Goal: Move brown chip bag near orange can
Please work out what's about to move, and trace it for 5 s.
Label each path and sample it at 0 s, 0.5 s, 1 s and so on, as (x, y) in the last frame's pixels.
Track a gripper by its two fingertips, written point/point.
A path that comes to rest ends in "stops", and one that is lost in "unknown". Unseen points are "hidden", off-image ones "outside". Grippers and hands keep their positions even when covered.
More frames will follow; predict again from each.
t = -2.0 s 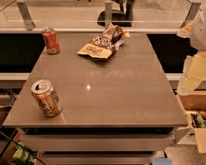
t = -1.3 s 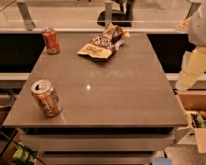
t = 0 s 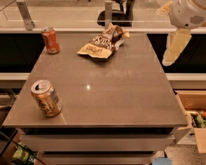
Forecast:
robot gripper: (157, 13)/(166, 64) (154, 11)/(164, 62) (147, 6)/(159, 57) (138, 4)/(153, 53) (127, 3)/(145, 51) (118, 1)/(140, 48) (111, 4)/(135, 45) (108, 6)/(132, 47) (104, 12)/(127, 50) (99, 18)/(122, 54) (97, 22)/(118, 56)

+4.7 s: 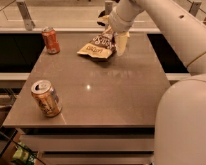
brown chip bag: (104, 43) (104, 43) (104, 43) (104, 43) (104, 43) (102, 42) (101, 41) (100, 41) (101, 41) (105, 40) (109, 40)
robot gripper: (98, 20)/(120, 55) (97, 22)/(117, 56) (95, 24)/(115, 57) (92, 26)/(114, 58) (92, 32)/(113, 57) (94, 38)/(108, 54) (95, 39)/(104, 51) (96, 39)/(103, 49) (97, 39)/(105, 49) (101, 37)/(109, 48) (104, 37)/(112, 47)

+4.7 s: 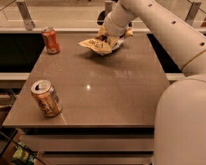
brown chip bag: (107, 40) (110, 40) (113, 40) (116, 39) (116, 37) (117, 34) (119, 34) (119, 39) (118, 46) (116, 56) (119, 65)
robot gripper: (102, 37)/(110, 47) (105, 36)/(114, 47) (108, 36)/(117, 47) (110, 35)/(119, 46) (110, 33)/(120, 44) (111, 30)/(120, 43) (111, 31)/(120, 44) (111, 37)/(118, 50) (109, 44)/(115, 58) (107, 53)/(111, 67) (111, 62)/(114, 75)

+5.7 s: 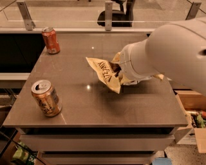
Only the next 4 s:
brown chip bag: (126, 72) (121, 74) (114, 76) (108, 79) (102, 83) (99, 85) (98, 85) (95, 85) (93, 92)
robot gripper: (118, 67)/(122, 83) (113, 68)/(117, 85) (107, 70)/(110, 86) (100, 73)/(103, 89) (94, 78)/(96, 93) (91, 80)/(93, 95) (90, 80)/(91, 96) (86, 65)/(91, 96) (83, 46)/(94, 108)

